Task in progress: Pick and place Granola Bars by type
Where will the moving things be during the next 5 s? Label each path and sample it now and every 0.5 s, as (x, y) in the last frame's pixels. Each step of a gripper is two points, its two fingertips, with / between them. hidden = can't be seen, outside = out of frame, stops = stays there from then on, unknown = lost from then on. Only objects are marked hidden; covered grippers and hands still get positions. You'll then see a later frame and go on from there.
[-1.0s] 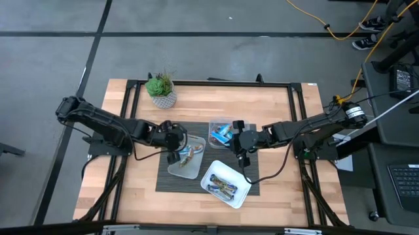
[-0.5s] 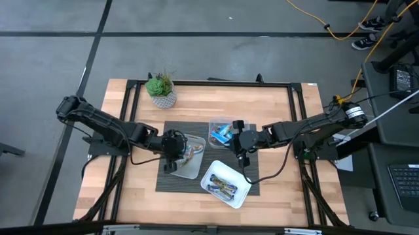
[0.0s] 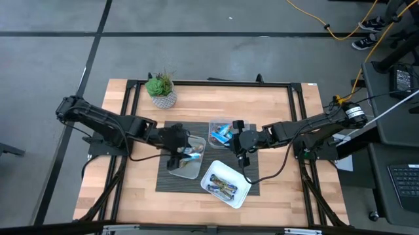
robot's left gripper: (191, 149)/(191, 157) (200, 133)/(200, 142) (190, 115)/(191, 122) (177, 121)/(178, 127) (176, 125)/(176, 131) (174, 123)/(175, 130) (160, 117)/(158, 125) (158, 120)/(155, 127) (167, 123)/(168, 132) stops
robot's right gripper: (225, 147)/(225, 144) (224, 147)/(224, 144) (225, 147)/(224, 144) (225, 147)/(225, 144) (224, 147)/(224, 144) (224, 147)/(223, 144) (223, 146)/(222, 144) (221, 146)/(221, 144) (221, 147)/(221, 144) (218, 149)/(218, 146) (248, 143)/(248, 140)

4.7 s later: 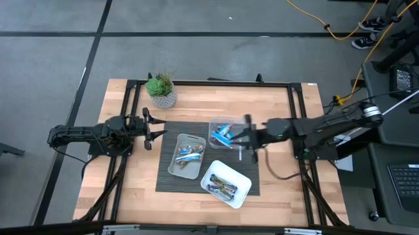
robot's right gripper: (229, 143)/(228, 140) (255, 149)/(255, 146) (258, 161)/(257, 158) (254, 151)/(253, 149) (257, 153)/(257, 151) (264, 142)/(263, 139) (262, 135)/(262, 132) stops

